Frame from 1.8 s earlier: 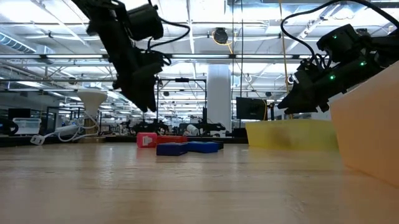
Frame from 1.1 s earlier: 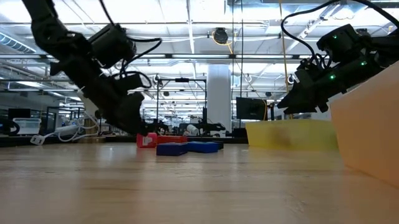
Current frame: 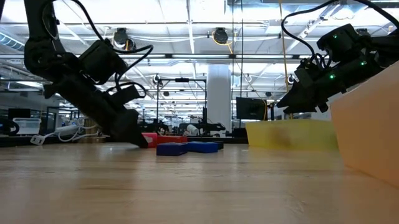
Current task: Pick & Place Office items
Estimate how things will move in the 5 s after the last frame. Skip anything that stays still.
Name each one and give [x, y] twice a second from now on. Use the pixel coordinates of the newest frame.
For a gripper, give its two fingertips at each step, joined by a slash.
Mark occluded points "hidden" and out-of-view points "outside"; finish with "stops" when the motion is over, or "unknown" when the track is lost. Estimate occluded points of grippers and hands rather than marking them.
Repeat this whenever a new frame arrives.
small pink-red box with white label: [148, 140] [148, 140] [149, 140] [148, 140] [148, 139] [156, 114] [183, 59] [227, 32] [252, 28] [255, 33] [254, 37]
robot's left gripper: [142, 143]/[149, 146] [144, 144]/[150, 146] [144, 144]/[149, 146] [144, 143]/[152, 144] [143, 141]/[150, 142] [151, 124]/[156, 124] [177, 63]/[179, 56] [226, 35]/[229, 27] [248, 37]/[253, 29] [248, 39]/[253, 31] [247, 43]/[252, 35]
robot's right gripper: [284, 102]/[290, 108] [284, 102]/[290, 108] [284, 103]/[291, 108] [284, 103]/[291, 108] [284, 103]/[291, 108] [281, 96]/[285, 104] [277, 59]/[272, 70] [281, 20]/[270, 35] [266, 26]/[258, 40] [258, 31]/[252, 43] [256, 33]/[252, 41]

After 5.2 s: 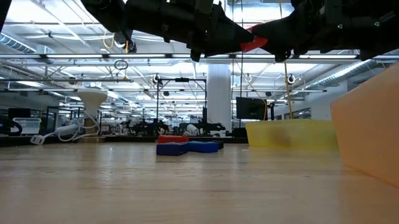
small pink-red box with white label: [254, 38] [262, 47] [271, 60] [284, 92] [300, 116] [307, 124] [307, 124] hidden hidden hidden hidden
robot's left gripper: [246, 44]/[252, 36] [229, 30]/[237, 14] [205, 59]/[211, 48] [188, 73]/[195, 62] [188, 73]/[195, 61] [188, 73]/[195, 61] [188, 73]/[195, 61] [188, 73]/[195, 61] [186, 76]/[194, 62] [172, 104]/[183, 95] [172, 113]/[182, 111]
robot's right gripper: [256, 36]/[253, 43] [261, 34]/[258, 41] [272, 54]/[272, 60] [283, 87]/[286, 89] [301, 109]/[306, 110] [306, 113]/[312, 113] [305, 113]/[311, 113] [305, 113]/[312, 113] [284, 92]/[287, 97] [283, 40]/[277, 52] [280, 44]/[275, 55]

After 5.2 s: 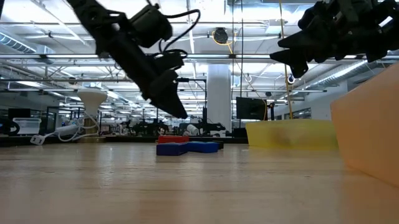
red rectangular box: [174, 142] [172, 141] [171, 141] [170, 142] [169, 142] [171, 142] [183, 124] [200, 96] [217, 67] [225, 54] [226, 50]
robot's left gripper: [181, 116]/[187, 117] [183, 117]/[191, 115] [179, 132]/[183, 136] [164, 144]/[167, 147] [171, 141]/[173, 145] [167, 145]/[166, 149] [169, 145]/[172, 147] [180, 128]/[185, 129] [210, 94]/[213, 76] [224, 65]/[224, 40] [225, 63]/[224, 38]
robot's right gripper: [281, 44]/[275, 55] [283, 46]/[277, 57] [284, 44]/[277, 55] [284, 45]/[278, 57] [284, 43]/[278, 55] [284, 43]/[278, 55] [284, 43]/[278, 55] [284, 44]/[278, 56] [280, 64]/[272, 66] [263, 46]/[250, 48] [242, 53]/[232, 50]

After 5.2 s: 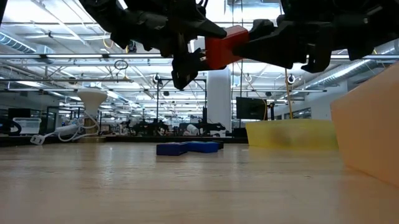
red rectangular box: [227, 48] [227, 50] [233, 45] [263, 59] [282, 85] [297, 109] hidden hidden hidden hidden hidden
robot's left gripper: [224, 64]/[224, 38] [225, 67]/[224, 35] [217, 60]/[211, 30] [173, 63]/[169, 47] [149, 46]/[143, 27] [149, 49]/[145, 29] [149, 51]/[146, 32] [148, 52]/[148, 34] [148, 53]/[148, 34] [148, 52]/[148, 34] [149, 51]/[146, 30]
robot's right gripper: [241, 50]/[233, 48] [240, 52]/[236, 51] [246, 47]/[241, 49] [279, 51]/[276, 54] [286, 83]/[290, 85] [306, 105]/[311, 105] [313, 114]/[318, 114] [311, 115]/[317, 115] [310, 114]/[319, 115] [293, 102]/[298, 105] [291, 51]/[286, 61]

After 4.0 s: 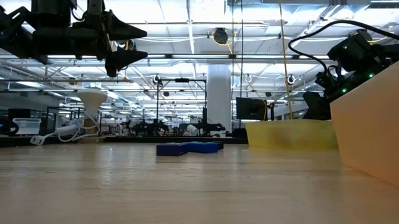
dark blue box: [172, 149] [172, 149] [172, 149] [172, 149] [172, 149] [167, 149] [160, 148] [153, 148] [149, 147] [150, 147] [173, 126]
robot's left gripper: [148, 53]/[148, 34] [148, 52]/[148, 34] [149, 51]/[146, 30] [142, 43]/[133, 15] [173, 103]/[187, 90] [172, 143]/[197, 136] [147, 128]/[165, 126] [136, 134]/[150, 135] [135, 134]/[157, 136] [134, 150]/[152, 152] [150, 143]/[159, 144]
robot's right gripper: [310, 114]/[319, 115] [293, 102]/[298, 105] [291, 51]/[286, 61] [295, 31]/[287, 42] [293, 33]/[285, 44] stops

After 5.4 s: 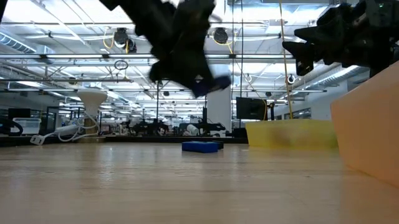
dark blue box: [211, 85] [251, 39] [251, 41] [251, 39] [251, 34] [256, 27] hidden [388, 62] hidden hidden hidden
robot's left gripper: [203, 96]/[212, 88] [244, 50]/[251, 33] [243, 53]/[250, 36] [243, 53]/[250, 35] [239, 50]/[248, 21] [204, 24]/[217, 9] [193, 38]/[196, 20] [175, 33]/[172, 10] [175, 38]/[172, 13] [175, 38]/[173, 14] [176, 104]/[185, 91]
robot's right gripper: [294, 33]/[285, 44] [286, 38]/[275, 42] [263, 46]/[252, 38] [259, 41]/[254, 38] [261, 34]/[257, 33] [275, 17]/[272, 18] outside [382, 62]/[370, 67] [387, 62]/[368, 70] outside/[388, 35] outside/[326, 5]

